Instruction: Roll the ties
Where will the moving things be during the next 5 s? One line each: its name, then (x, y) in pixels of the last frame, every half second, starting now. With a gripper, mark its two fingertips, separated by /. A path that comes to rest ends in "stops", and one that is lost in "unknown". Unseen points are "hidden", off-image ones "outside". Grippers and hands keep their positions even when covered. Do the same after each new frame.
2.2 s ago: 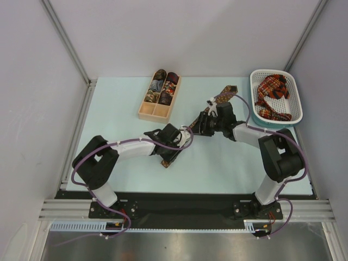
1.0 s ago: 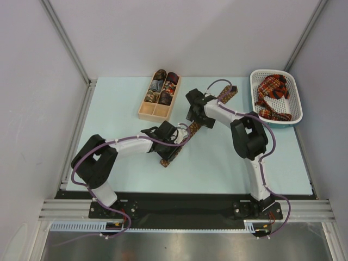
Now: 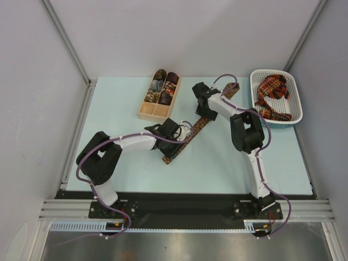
robot's left gripper: (171, 153)/(175, 157) (171, 153)/(175, 157) (172, 153)/(176, 157) (172, 153)/(176, 157) (172, 153)/(177, 157) (172, 153)/(177, 157) (172, 153)/(177, 158) (172, 153)/(178, 159) (177, 136)/(187, 144) (141, 114)/(158, 115) (128, 122)/(142, 115)
robot's right gripper: (203, 116)/(212, 119) (211, 111)/(224, 116) (202, 146)/(215, 144) (173, 182)/(181, 170) (157, 171)/(162, 162) (165, 163)/(169, 155) (168, 159)/(171, 155) (170, 157)/(170, 157) stops

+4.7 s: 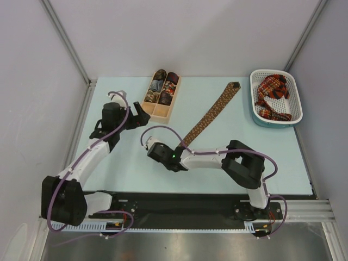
robot's left gripper: (133, 119)/(149, 116) (129, 124)/(143, 117) (147, 133)/(163, 133) (159, 136)/(174, 142) (166, 139)/(180, 148) (172, 142)/(184, 152) (173, 145)/(182, 153) (177, 149)/(181, 152) (176, 144)/(184, 153) (177, 141)/(187, 150) (180, 143)/(185, 148)
robot's right gripper: (171, 157)/(171, 156) (169, 155)/(170, 154) (171, 147)/(171, 147) (174, 146)/(174, 146) (176, 145)/(176, 145) (177, 143)/(177, 143) (180, 144)/(181, 144) stops

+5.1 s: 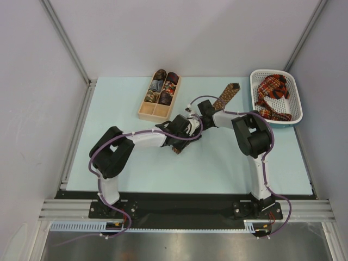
robot's left gripper: (180, 144)/(184, 148) (180, 144)/(184, 147) (180, 144)/(184, 147) (180, 144)/(184, 147) (180, 145)/(184, 147) (181, 146)/(184, 148) (181, 147)/(185, 150) (181, 148)/(184, 151) (181, 148)/(184, 151) (181, 148)/(185, 151) (179, 140)/(192, 149)
robot's right gripper: (180, 144)/(182, 144) (182, 139)/(187, 140) (196, 127)/(203, 129) (202, 137)/(209, 135) (191, 160)/(200, 153) (171, 168)/(176, 161) (170, 159)/(174, 151) (173, 154)/(176, 146) (178, 152)/(181, 147) stops

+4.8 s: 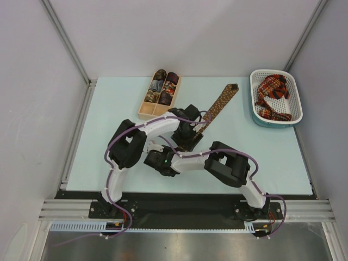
robot's left gripper: (180, 145)/(190, 153) (164, 120)/(179, 124) (145, 125)/(159, 121) (146, 133)/(159, 129) (158, 137)/(171, 139) (166, 139)/(179, 146) (172, 140)/(185, 150) (174, 145)/(183, 152) (175, 146)/(181, 151) (172, 145)/(183, 153) (174, 141)/(186, 150)

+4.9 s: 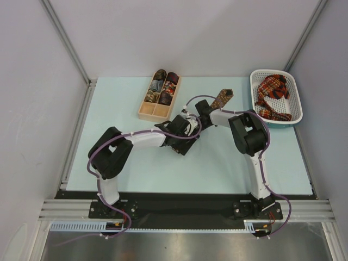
robot's left gripper: (173, 141)/(186, 151) (180, 144)/(185, 148) (180, 145)/(184, 148) (178, 143)/(186, 149) (180, 144)/(184, 148) (180, 144)/(183, 147) (180, 144)/(183, 147) (180, 145)/(183, 147) (178, 147)/(181, 149) stops
robot's right gripper: (180, 145)/(181, 145) (180, 145)/(181, 145) (182, 143)/(184, 143) (182, 145)/(183, 145) (182, 142)/(185, 143) (200, 135)/(204, 136) (193, 158)/(199, 155) (172, 169)/(177, 163) (171, 155)/(175, 148) (173, 153)/(176, 146) (176, 150)/(177, 148)

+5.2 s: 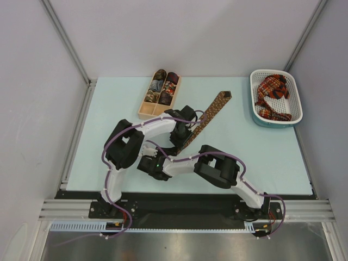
brown patterned tie: (204, 121) (204, 120) (203, 121) (200, 124) (197, 126) (197, 126) stops
robot's left gripper: (178, 148)/(181, 150) (176, 144)/(186, 151) (153, 119)/(170, 121) (130, 125)/(145, 119) (139, 131)/(154, 127) (154, 137)/(170, 141) (163, 138)/(178, 146) (171, 141)/(184, 151) (172, 142)/(184, 153) (177, 144)/(183, 150) (177, 145)/(182, 150)

